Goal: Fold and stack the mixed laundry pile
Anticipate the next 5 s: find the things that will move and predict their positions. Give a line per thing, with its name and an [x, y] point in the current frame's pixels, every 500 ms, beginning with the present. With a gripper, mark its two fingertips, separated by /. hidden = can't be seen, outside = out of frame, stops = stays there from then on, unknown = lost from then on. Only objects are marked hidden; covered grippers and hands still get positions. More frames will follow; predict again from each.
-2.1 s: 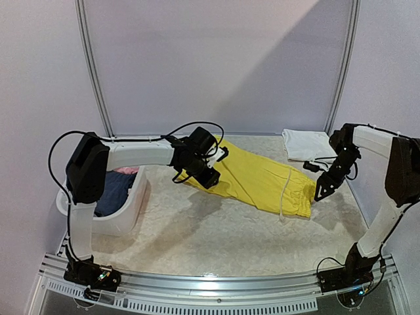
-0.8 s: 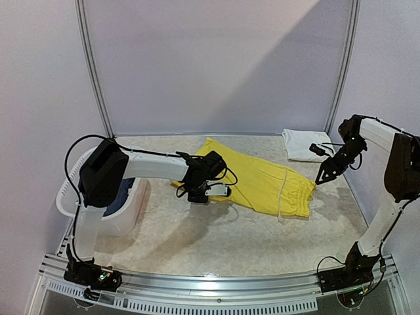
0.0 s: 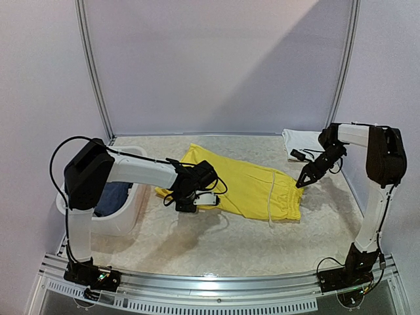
robot's left gripper: [188, 202]/[188, 202] [186, 202]/[186, 202] [187, 200]/[187, 200] [186, 196]/[185, 201] [188, 168]/[190, 180] [199, 168]/[205, 174] [192, 189]/[198, 194] [192, 189]/[198, 194] [190, 187]/[195, 193] [188, 183]/[193, 189] [200, 177]/[207, 181]
robot's right gripper: [297, 187]/[301, 184] [297, 187]/[298, 187] [301, 181]/[302, 182] [307, 178]/[310, 179] [302, 209]/[306, 206] [300, 206]/[302, 204] [300, 209]/[302, 206] [299, 210]/[299, 210] [312, 214]/[312, 214] [317, 203]/[319, 199] [304, 186]/[308, 182]

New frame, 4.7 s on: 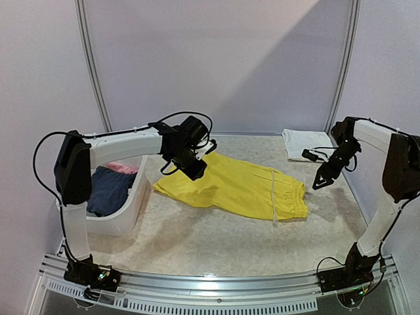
yellow shorts: [232, 185] [232, 185] [232, 185] [232, 183] [232, 184] [232, 184] [232, 184] [233, 188] [238, 189] [246, 187] [248, 182]
robot's left gripper: [195, 171]/[202, 177] [200, 190]/[206, 193] [199, 198]/[205, 201] [199, 199]/[203, 201] [199, 193]/[206, 197] [190, 171]/[202, 174] [187, 191]/[199, 194] [183, 190]/[194, 194] [179, 179]/[190, 184] [189, 156]/[201, 159] [187, 166]/[198, 170]
robot's right gripper: [314, 188]/[318, 183] [301, 186]/[304, 183] [299, 189]/[301, 188] [302, 182]/[302, 182] [304, 180]/[308, 180] [294, 169]/[303, 162] [288, 185]/[296, 178] [295, 195]/[299, 193] [299, 198]/[302, 197] [310, 199]/[314, 198] [309, 183]/[314, 182]

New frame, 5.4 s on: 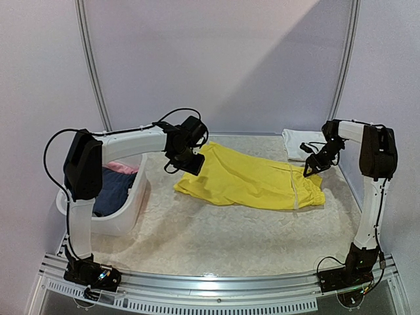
yellow shorts: [247, 179] [247, 179] [247, 179] [247, 179] [247, 179] [247, 179] [247, 179] [246, 181] [235, 211] [231, 224] [231, 224]
robot's left gripper: [188, 168]/[199, 172] [208, 171]/[218, 178] [235, 159]/[245, 166] [206, 167]/[216, 173] [177, 168]/[188, 174] [146, 136]/[160, 140] [136, 142]/[149, 146] [133, 146]/[147, 150] [138, 144]/[152, 148] [184, 165]/[195, 171] [192, 188]/[202, 194]
robot's right gripper: [305, 175]/[313, 173] [312, 162]/[327, 157] [324, 161]/[337, 165] [309, 175]/[319, 174] [274, 197]/[279, 180] [203, 184]/[210, 166] [181, 199]/[188, 181] [184, 192]/[184, 191] [194, 264]/[193, 262] [258, 253]/[247, 223] [294, 191]/[307, 186]

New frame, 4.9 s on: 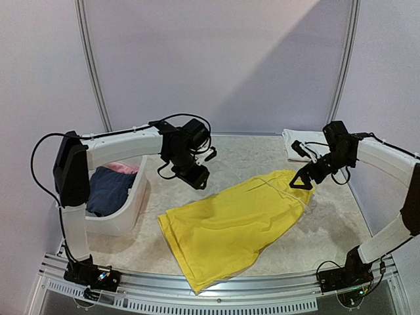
yellow shorts: [231, 224] [230, 222] [226, 212] [224, 202] [224, 202] [224, 201] [224, 201] [224, 201] [229, 200] [232, 199] [236, 199]
robot's left gripper: [194, 182]/[204, 188] [186, 208]/[191, 211] [183, 204]/[190, 208] [184, 209]/[187, 221] [188, 229]/[186, 242] [179, 234]/[175, 248] [175, 229]/[170, 243] [173, 234]/[173, 234] [186, 242]/[186, 242] [188, 246]/[188, 246] [194, 232]/[194, 232]
robot's right gripper: [290, 186]/[301, 176] [294, 198]/[303, 197] [262, 172]/[269, 168] [246, 162]/[259, 150] [266, 136]/[280, 122] [278, 203]/[279, 185] [278, 245]/[271, 220] [265, 263]/[253, 239] [264, 262]/[254, 241] [269, 263]/[264, 255] [272, 246]/[272, 245]

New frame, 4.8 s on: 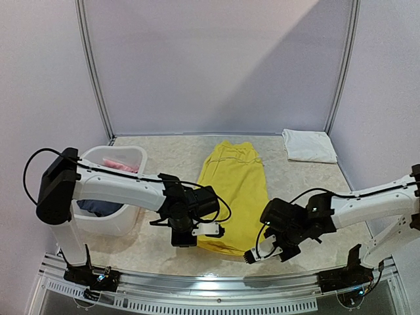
yellow shorts: [233, 199] [243, 198] [243, 190] [243, 180] [233, 170] stops
robot's left gripper: [189, 242]/[189, 242] [202, 216]/[202, 217] [206, 190]/[206, 190] [213, 151]/[213, 151] [208, 141]/[208, 141] [202, 137]/[215, 145] [196, 131]/[214, 135] [192, 160]/[210, 159] [195, 167]/[211, 166] [194, 162]/[211, 163] [214, 154]/[227, 156]
robot's right gripper: [268, 252]/[268, 251] [281, 239]/[280, 238] [289, 195]/[289, 194] [277, 155]/[278, 154] [265, 147]/[265, 147] [265, 148]/[274, 143] [266, 141]/[275, 140] [252, 166]/[258, 166] [250, 171]/[257, 172] [262, 157]/[273, 158] [262, 169]/[273, 177]

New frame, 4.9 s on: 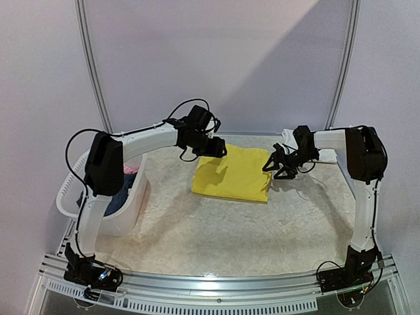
yellow shorts: [233, 172] [230, 172] [232, 171] [259, 157] [281, 146] [290, 138] [293, 128] [294, 126] [301, 129] [308, 132] [309, 133]
robot's left gripper: [213, 153]/[226, 154] [212, 169]/[225, 170] [210, 169]/[223, 170] [203, 171]/[217, 173] [205, 177]/[219, 181] [205, 179]/[219, 183] [205, 182]/[219, 186] [205, 183]/[219, 187] [207, 185]/[221, 189] stops
robot's right gripper: [263, 170]/[275, 178] [244, 167]/[252, 175] [244, 169]/[245, 169] [280, 146]/[281, 146] [293, 141]/[294, 141] [301, 133]/[302, 132] [303, 122]/[304, 122] [302, 120]/[304, 120] [306, 119]/[307, 119] [319, 134]/[320, 134] [322, 128]/[324, 128]

